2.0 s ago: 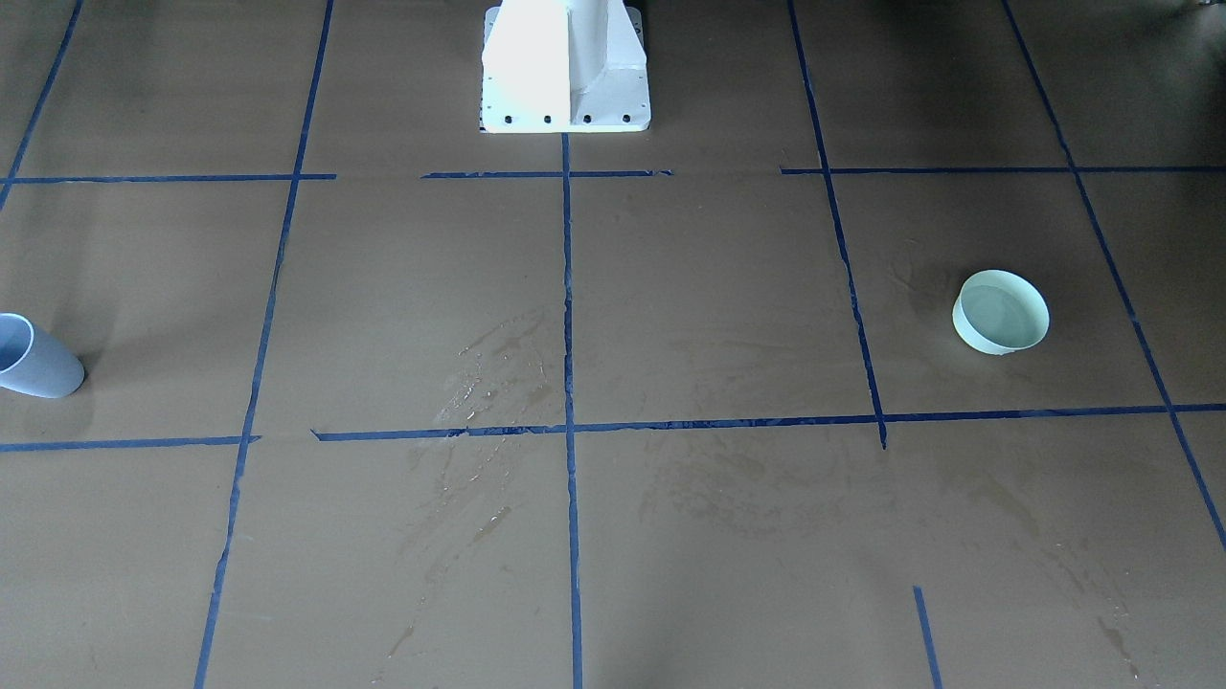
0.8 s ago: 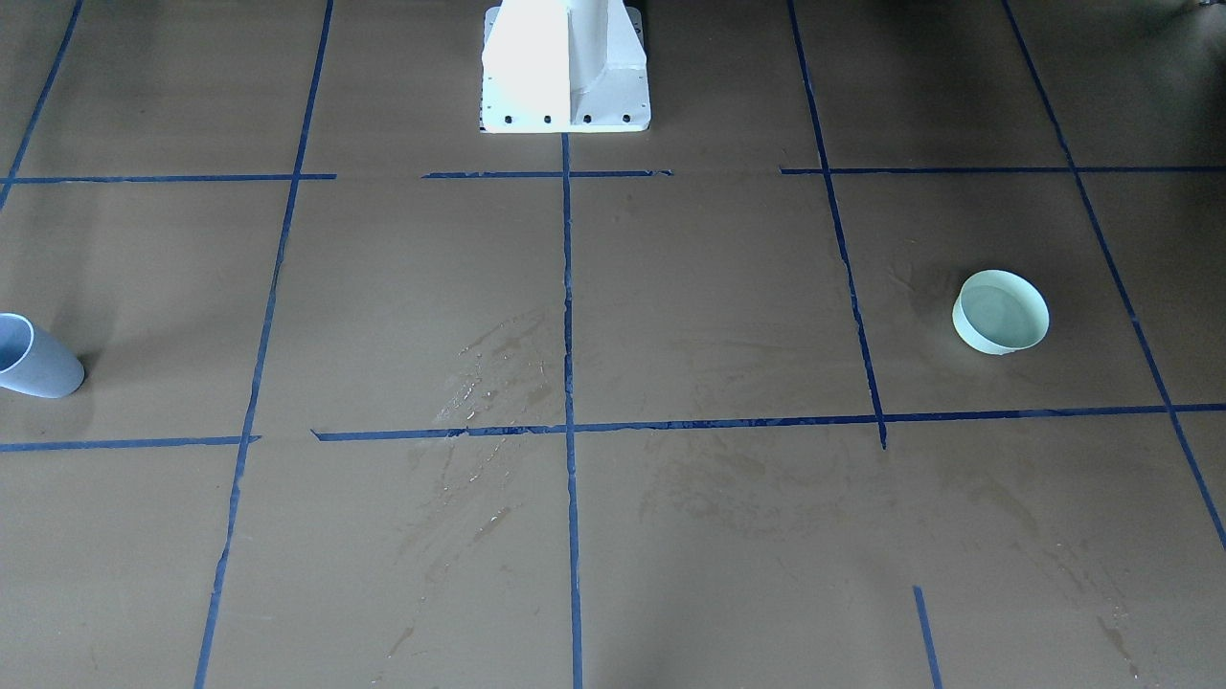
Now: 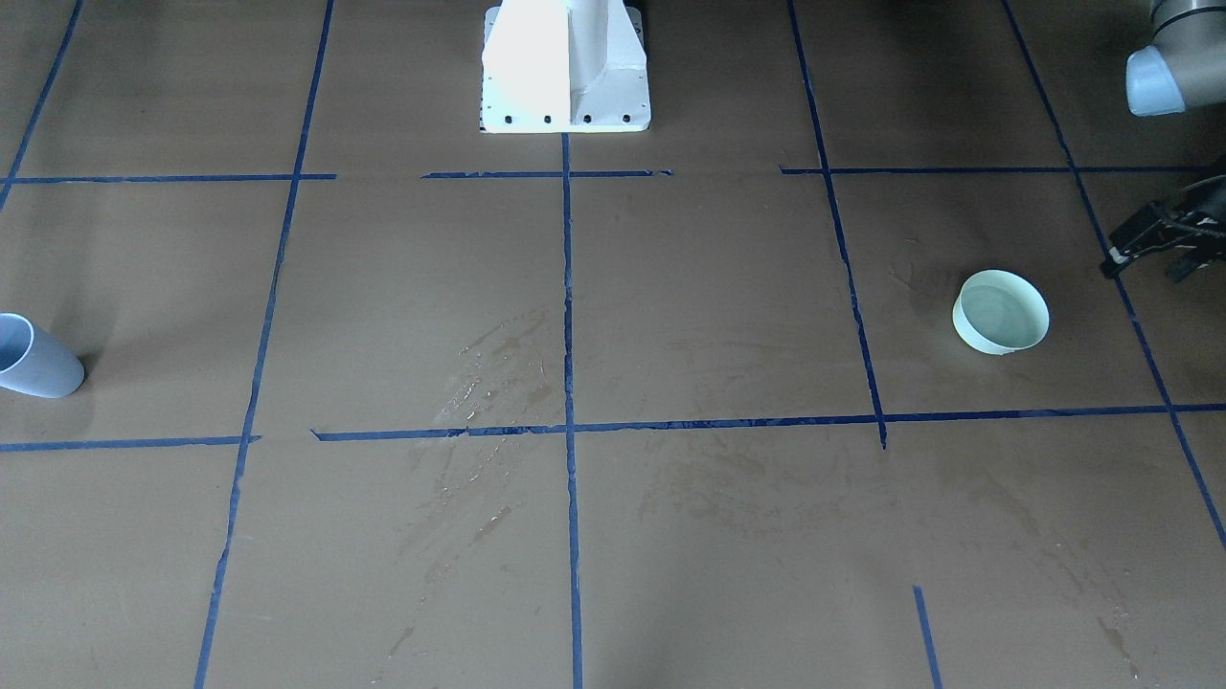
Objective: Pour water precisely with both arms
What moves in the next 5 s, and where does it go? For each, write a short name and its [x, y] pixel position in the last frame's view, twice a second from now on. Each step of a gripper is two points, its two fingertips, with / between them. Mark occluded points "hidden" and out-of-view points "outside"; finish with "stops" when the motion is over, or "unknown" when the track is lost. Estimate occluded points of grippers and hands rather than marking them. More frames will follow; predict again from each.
pale green bowl: [1000, 312] [1000, 312] [994, 312] [977, 310] [959, 309] [877, 313] [755, 320] [680, 324] [638, 325] [595, 327] [577, 327]
robot's left gripper: [1166, 279]/[1105, 276] [1086, 297]/[1033, 302] [1061, 301]/[1009, 306] [1030, 308]/[1020, 309] [997, 303]/[995, 303] [947, 326]/[945, 326] [820, 334]/[818, 334] [670, 327]/[667, 327] [628, 336]/[626, 336] [616, 326]/[614, 326] [631, 322]/[599, 327]

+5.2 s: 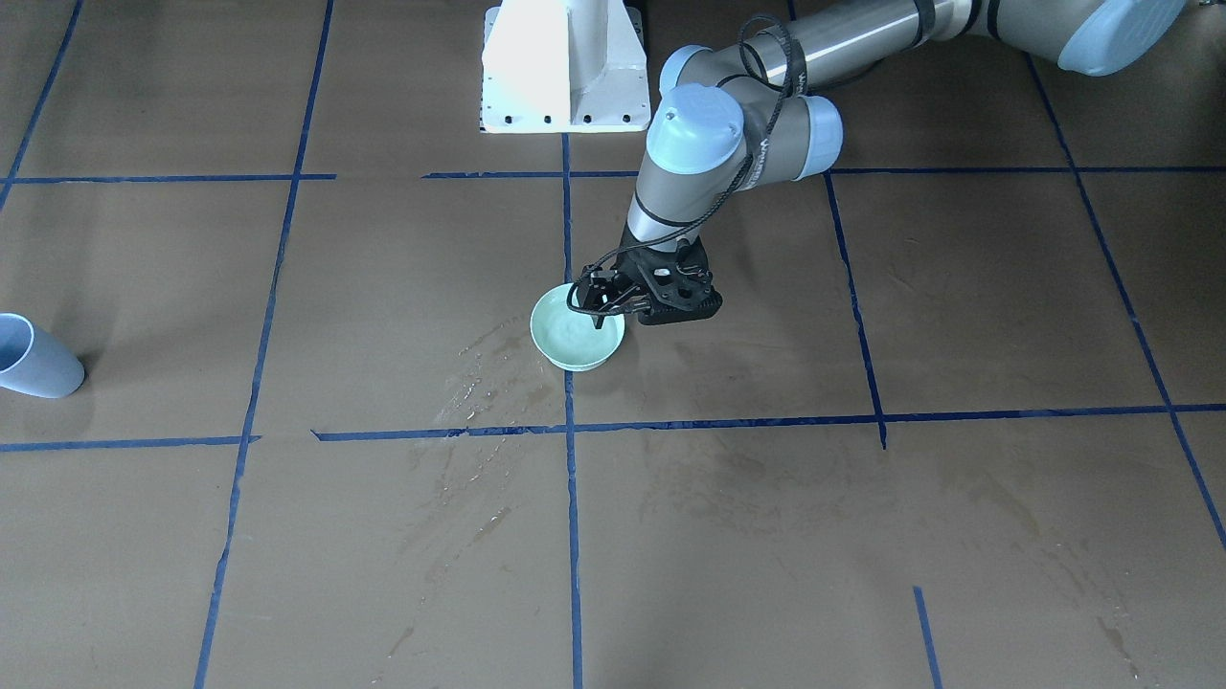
robot's left gripper: [654, 318]/[599, 325] [751, 287]/[679, 290] [784, 275]/[712, 276] stops
robot's right gripper: outside outside outside outside [6, 253]/outside [20, 282]/outside [42, 302]/outside [63, 316]/outside [65, 335]/outside [66, 354]/outside [69, 363]/outside

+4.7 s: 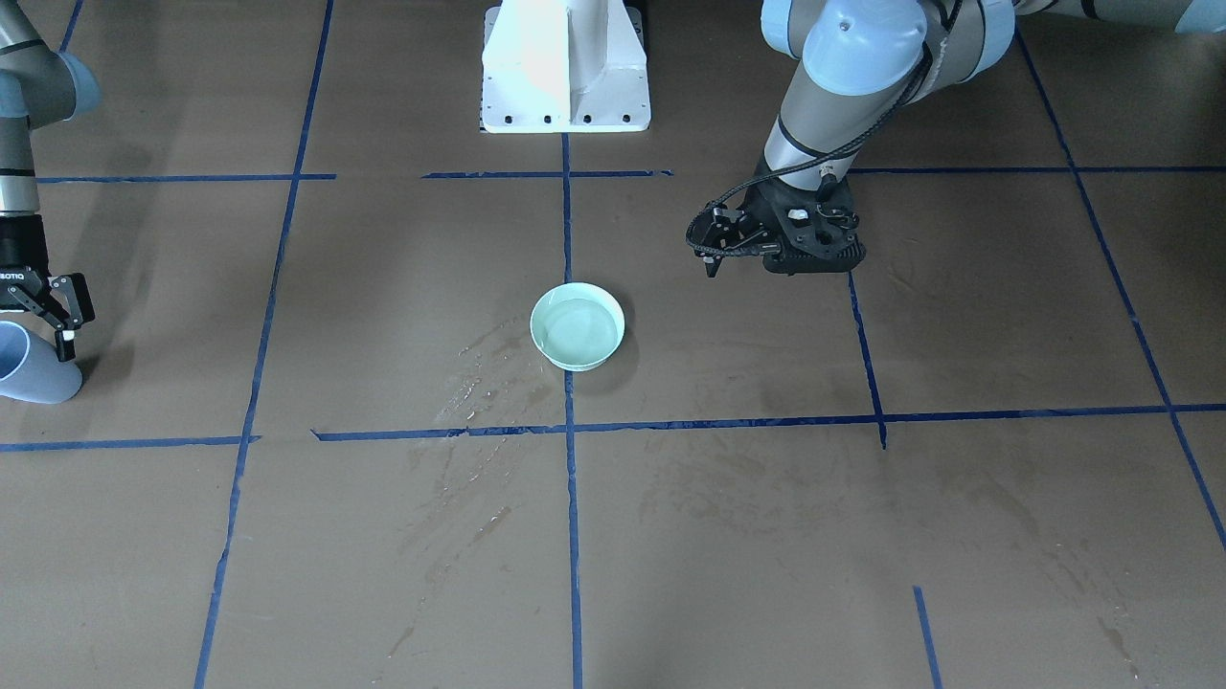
light blue cup: [29, 364] [29, 364] [29, 364] [31, 363] [33, 362] [44, 363] [76, 367] [147, 385] [268, 370] [382, 348] [460, 316]
robot's right gripper: [67, 359]/outside [73, 366]/outside [77, 377]/outside [75, 381]/outside [71, 385]/[5, 385] [83, 379]/[17, 383] [129, 384]/[58, 393] [201, 402]/[127, 416] [295, 402]/[220, 418] [421, 368]/[356, 376] [478, 339]/[427, 336]

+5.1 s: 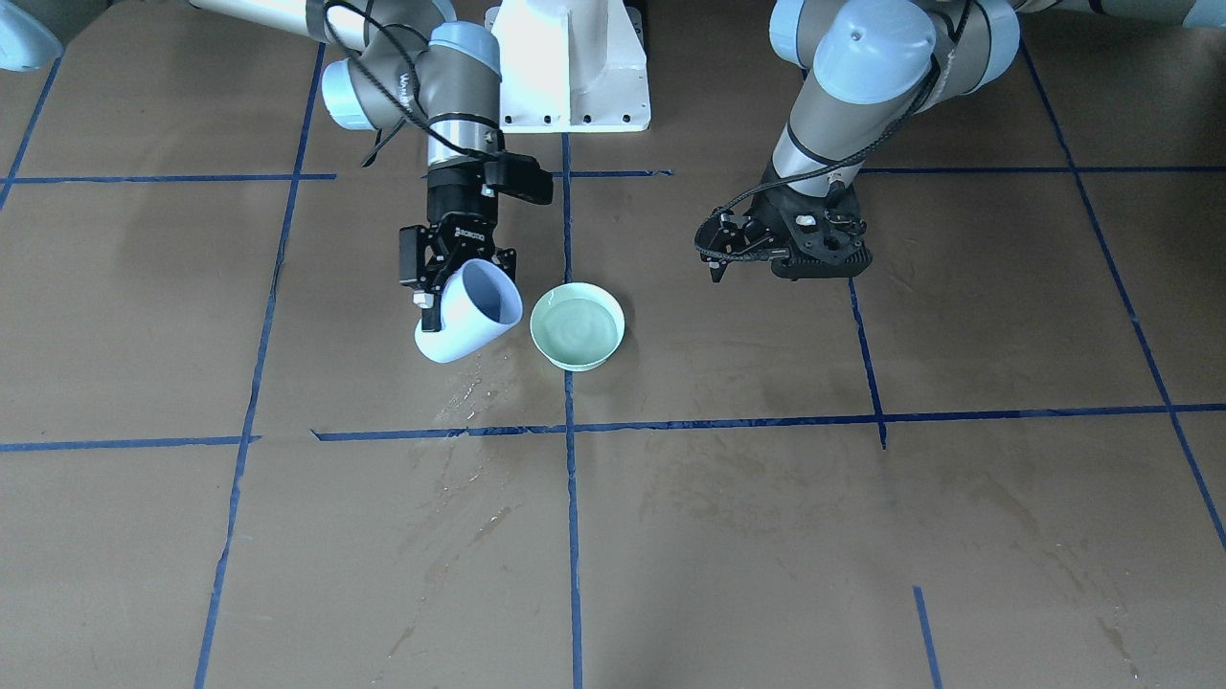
light blue cup: [469, 312] [505, 314] [509, 313] [511, 312] [511, 312] [511, 312] [511, 312] [511, 312] [511, 312] [517, 312] [494, 318]
robot's right gripper: [483, 337]/[434, 333] [511, 337]/[477, 327] [509, 336]/[496, 321] [506, 335]/[499, 319] [504, 335]/[499, 318] [502, 334]/[500, 317] [502, 334]/[500, 317] [502, 334]/[500, 317] [503, 334]/[500, 317] [521, 332]/[500, 317] [529, 343]/[476, 343]

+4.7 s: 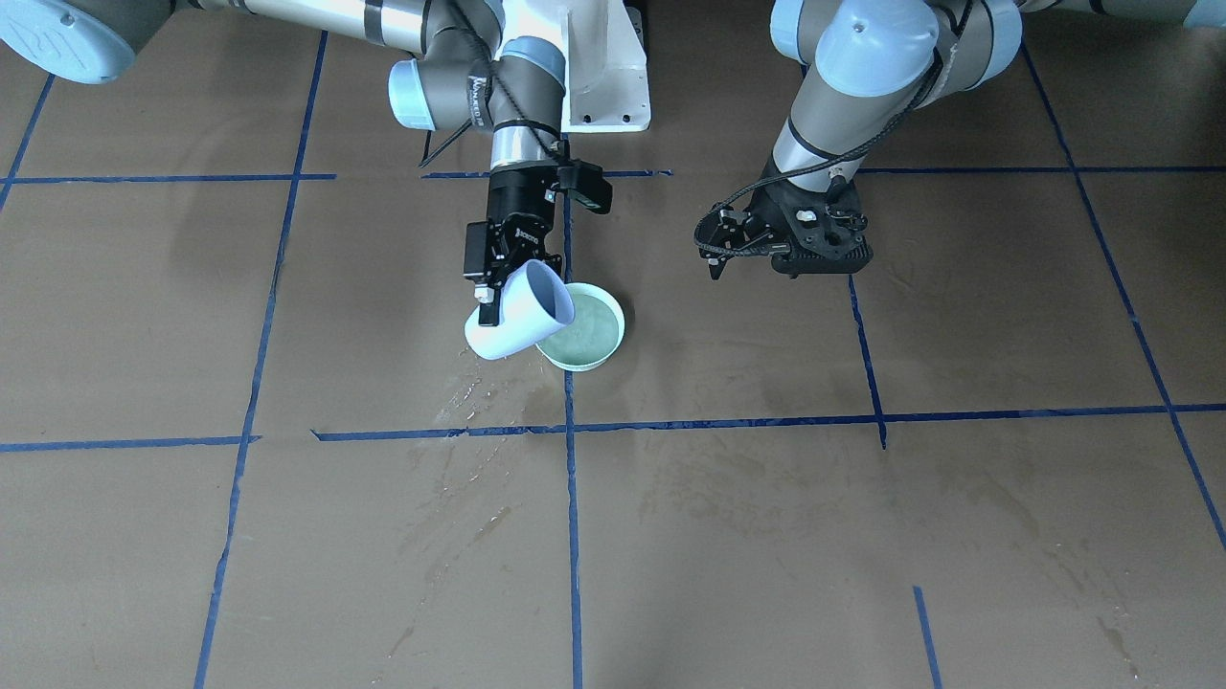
light blue cup: [519, 312] [475, 322] [396, 328] [243, 324] [126, 325] [98, 338] [71, 351] stops
robot's right gripper: [527, 336]/[491, 326] [524, 345]/[462, 352] [449, 352]/[383, 358] [283, 344]/[216, 348] [169, 350]/[105, 355] [123, 365]/[59, 369] [101, 372]/[36, 375] [105, 369]/[25, 372] [99, 364]/[20, 367] [102, 338]/[26, 347] [99, 306]/[26, 320]

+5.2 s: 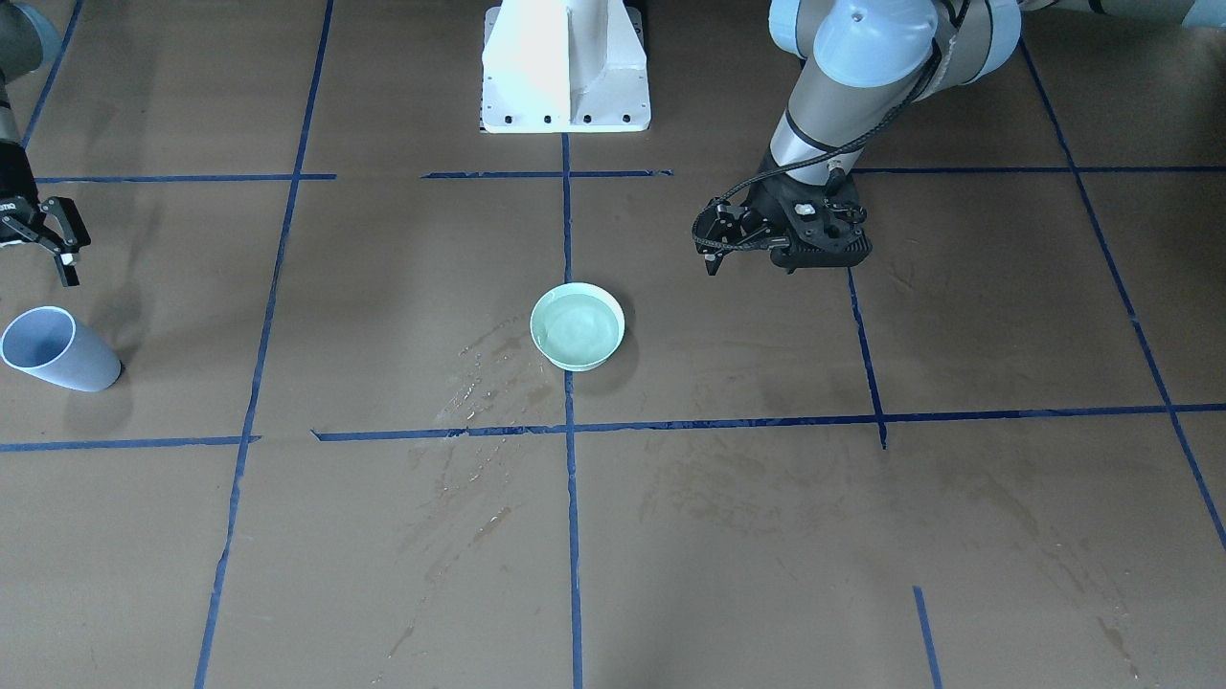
robot's left gripper: [780, 271]/[709, 273] [776, 270]/[705, 272] [768, 269]/[697, 271] [763, 270]/[693, 272] [755, 272]/[685, 274] [729, 299]/[659, 301] [700, 311]/[634, 318] [657, 316]/[597, 326] [645, 323]/[596, 332] [634, 324]/[598, 331] [625, 320]/[597, 324]
robot's right gripper: [73, 288]/[0, 302] [11, 267]/outside outside outside outside outside outside outside outside outside outside

